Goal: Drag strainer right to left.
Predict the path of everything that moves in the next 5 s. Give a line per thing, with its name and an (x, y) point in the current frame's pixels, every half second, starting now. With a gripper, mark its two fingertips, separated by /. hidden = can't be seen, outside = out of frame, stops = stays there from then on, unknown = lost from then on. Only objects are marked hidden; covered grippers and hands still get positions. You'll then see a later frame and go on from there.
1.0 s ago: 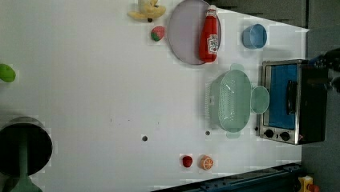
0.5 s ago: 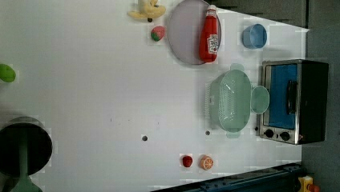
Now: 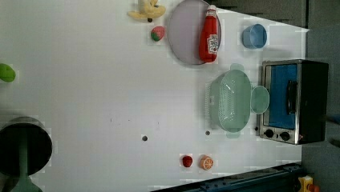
green oval strainer: (230, 101) (230, 101) (230, 101) (230, 101) (228, 100) (221, 100) (211, 101) (198, 103) (185, 105) (169, 103) (154, 103)
black robot gripper: (334, 120)/(329, 141) (247, 109)/(255, 130) (235, 90)/(240, 112) (224, 90)/(224, 114) (217, 91)/(217, 114) (210, 91)/(210, 115) (199, 92)/(199, 117) (185, 93)/(184, 118) (170, 94)/(169, 120) (150, 92)/(150, 119) (134, 92)/(134, 121)

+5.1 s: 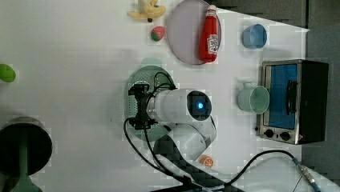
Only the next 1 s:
green oval strainer: (150, 103) (145, 105) (140, 107)
black robot gripper: (130, 92)/(131, 121) (135, 100)/(139, 129) (140, 108)/(147, 137)

